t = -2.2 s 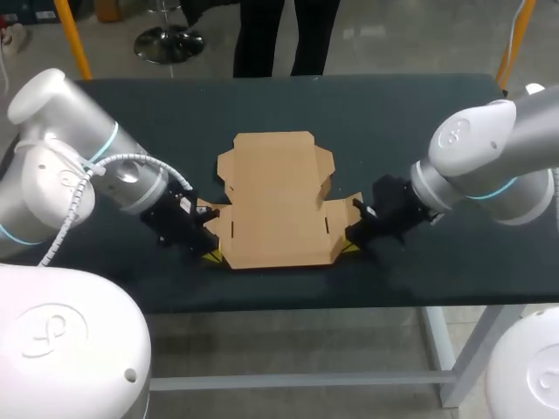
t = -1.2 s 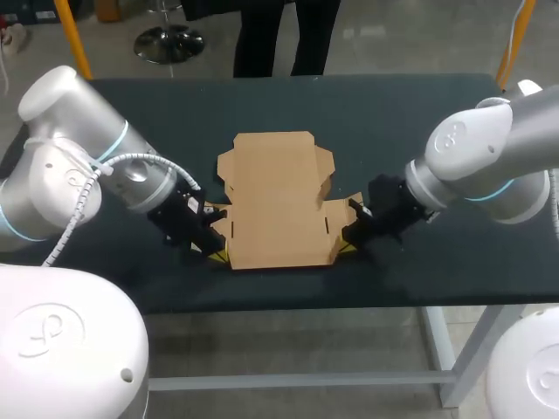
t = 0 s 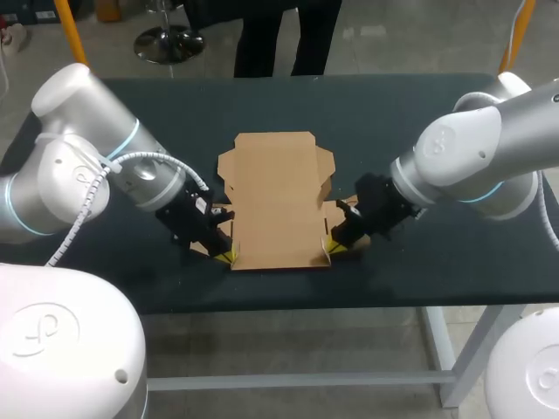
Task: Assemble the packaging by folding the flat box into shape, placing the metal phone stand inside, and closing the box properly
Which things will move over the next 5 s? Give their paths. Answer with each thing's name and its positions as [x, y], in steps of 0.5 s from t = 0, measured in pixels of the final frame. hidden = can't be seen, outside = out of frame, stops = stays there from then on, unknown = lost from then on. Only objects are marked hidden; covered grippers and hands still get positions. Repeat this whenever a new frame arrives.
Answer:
robot's left gripper: [228, 255] [231, 256] [234, 256] [236, 259] [237, 264] [238, 266] [238, 259] [218, 244] [197, 227] [188, 219] [191, 211]
robot's right gripper: [334, 248] [330, 248] [329, 250] [324, 254] [322, 258] [321, 261] [322, 255] [348, 237] [374, 219] [382, 211] [385, 203]

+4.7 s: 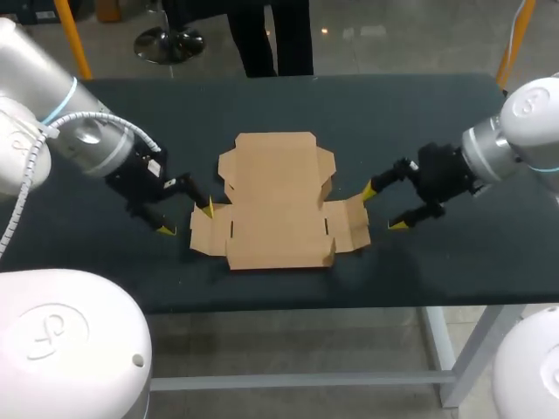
robot's left gripper: [188, 219] [190, 200] [192, 177] [191, 164] [185, 159] [183, 155] [182, 155] [179, 157] [177, 160] [179, 156] [181, 152]
robot's right gripper: [382, 211] [386, 188] [375, 171] [359, 162] [346, 158] [344, 160] [337, 160] [327, 159] [322, 156] [329, 149] [325, 143]

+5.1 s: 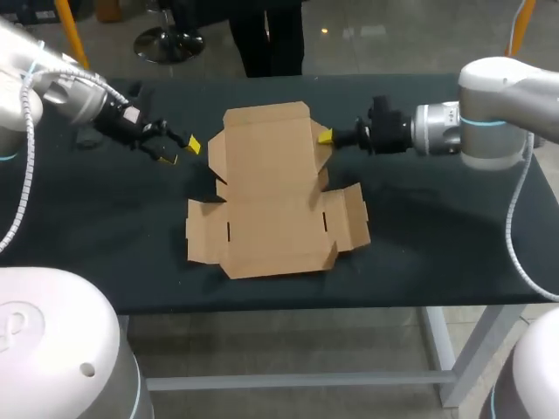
brown cardboard box: [274, 195] [272, 190] [271, 183] [269, 178] [266, 171] [263, 167] [261, 164] [260, 163] [262, 161] [266, 152] [268, 140]
robot's left gripper: [181, 152] [181, 150] [185, 141] [199, 134] [212, 128] [228, 124] [232, 124] [232, 124] [232, 124] [237, 115] [239, 103]
robot's right gripper: [325, 141] [328, 137] [328, 129] [327, 126] [324, 121] [321, 116] [319, 114] [318, 113] [318, 112] [335, 107] [356, 122]

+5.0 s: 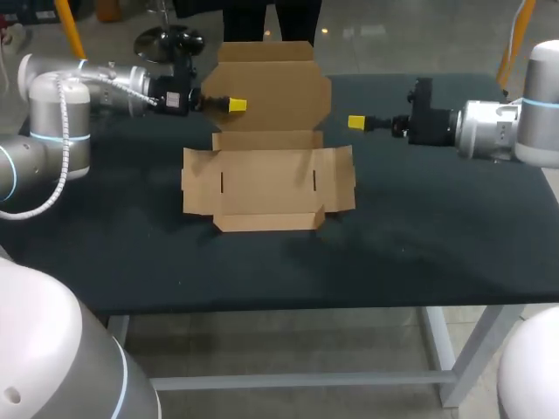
brown cardboard box: [268, 140] [269, 136] [269, 134] [274, 128] [280, 120] [282, 120] [284, 119] [283, 121] stops
robot's left gripper: [239, 103] [241, 97] [241, 97] [245, 91] [251, 82] [253, 81] [252, 83] [252, 89] stops
robot's right gripper: [356, 122] [369, 135] [367, 135] [360, 151] [353, 165] [353, 177] [348, 187] [335, 193] [328, 199] [320, 199] [311, 204]

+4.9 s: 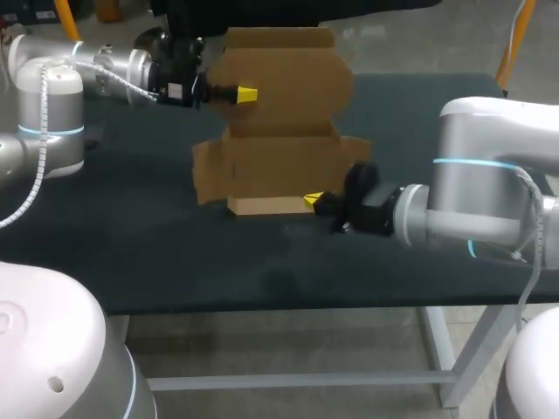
brown cardboard box: [281, 123] [281, 123] [281, 123] [281, 123] [281, 123] [281, 123] [282, 125] [282, 128] [281, 133] [282, 138] [282, 143]
robot's left gripper: [250, 92] [250, 92] [250, 92] [250, 92] [250, 92] [250, 92] [251, 97] [250, 103] [249, 114] [249, 125] [250, 134]
robot's right gripper: [313, 200] [301, 208] [289, 210] [283, 208] stops

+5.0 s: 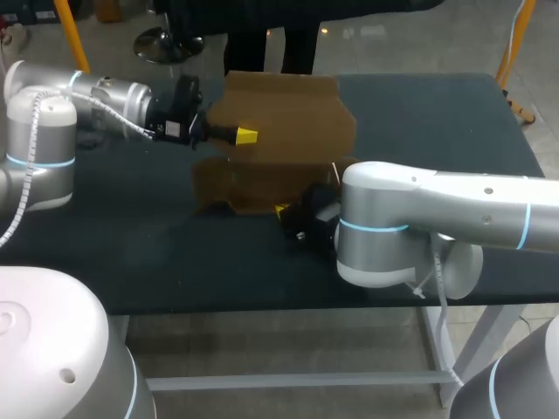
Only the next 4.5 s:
robot's right gripper: [283, 210] [284, 209] [284, 210] [284, 210] [282, 209] [289, 213] [317, 218] [352, 231] [381, 240] [409, 236]

